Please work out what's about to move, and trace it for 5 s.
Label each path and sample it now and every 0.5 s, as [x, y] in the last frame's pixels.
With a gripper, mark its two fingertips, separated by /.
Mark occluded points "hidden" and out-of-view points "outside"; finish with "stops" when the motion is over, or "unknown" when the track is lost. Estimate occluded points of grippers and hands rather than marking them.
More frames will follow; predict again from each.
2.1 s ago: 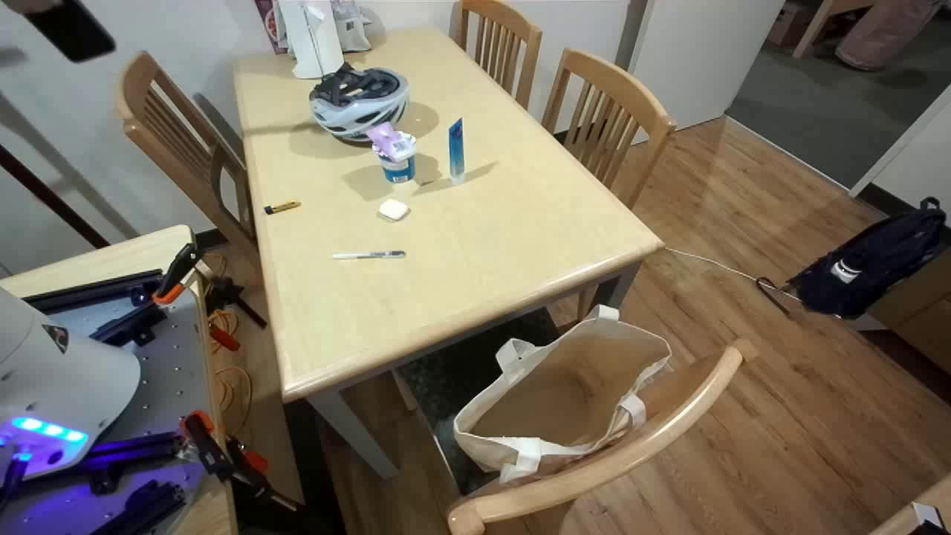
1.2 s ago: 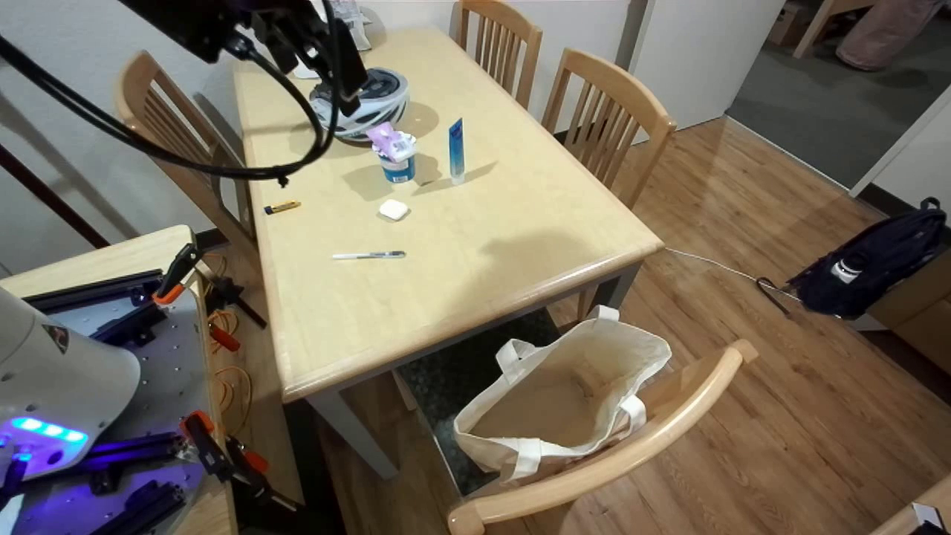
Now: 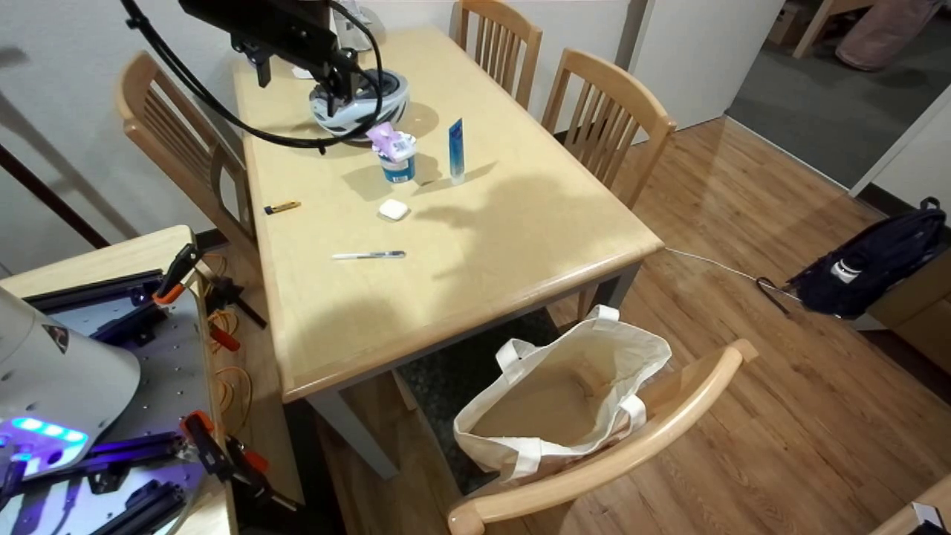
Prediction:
gripper: [329, 113]/[268, 86] [309, 120]/[259, 96] [294, 136]/[253, 115] [271, 145]/[243, 127] [272, 146]/[243, 129] [272, 150]/[241, 133] [269, 153]/[234, 135] [264, 167]/[240, 148] [265, 177]/[257, 161] [260, 193]/[263, 175] [275, 201]/[276, 180]

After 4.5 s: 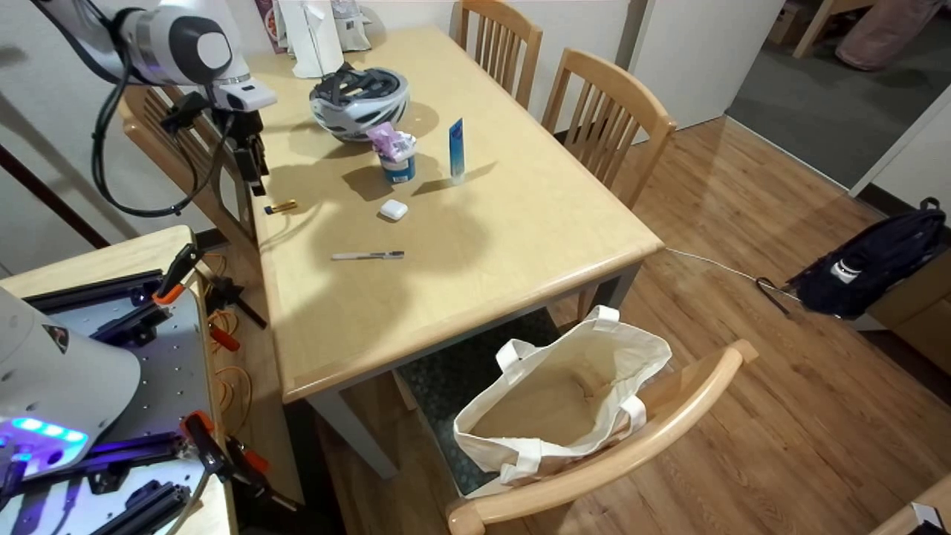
small yellow and black utility knife: [282, 207] [282, 207] [282, 207] [282, 207] [282, 207] [281, 190] [287, 139] [306, 154] [326, 180] [363, 205] [417, 231]
gripper: [261, 194]/[264, 175] [275, 202]/[277, 180] [274, 211]/[276, 190] [274, 217]/[274, 203] [275, 211]/[275, 207] [276, 204]/[276, 201] [283, 141]/[285, 139] [293, 148]/[297, 147] [324, 194]/[331, 193] [343, 203]/[351, 201] [407, 234]/[416, 230]

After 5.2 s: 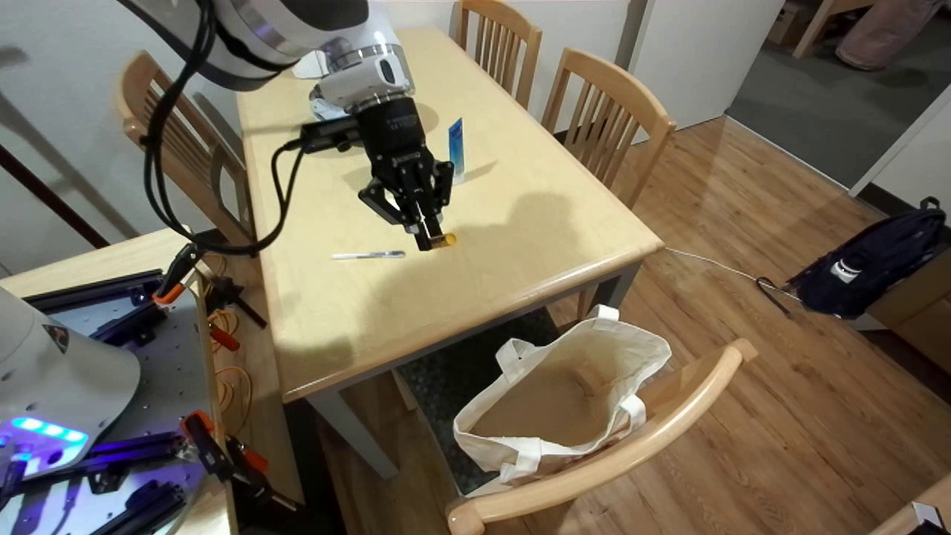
small yellow and black utility knife: [438, 241] [464, 267] [487, 314] [501, 344] [512, 357] [519, 380] [523, 409] hidden hidden hidden hidden
gripper: [429, 248]/[439, 244] [447, 250]/[456, 244] [480, 323]/[491, 319] [489, 329]/[500, 324] [520, 331]/[532, 326] [508, 392]/[520, 390] [516, 400]/[529, 399] [508, 402]/[541, 398] [523, 383]/[585, 361] [565, 264]/[616, 220] [538, 208]/[565, 157]

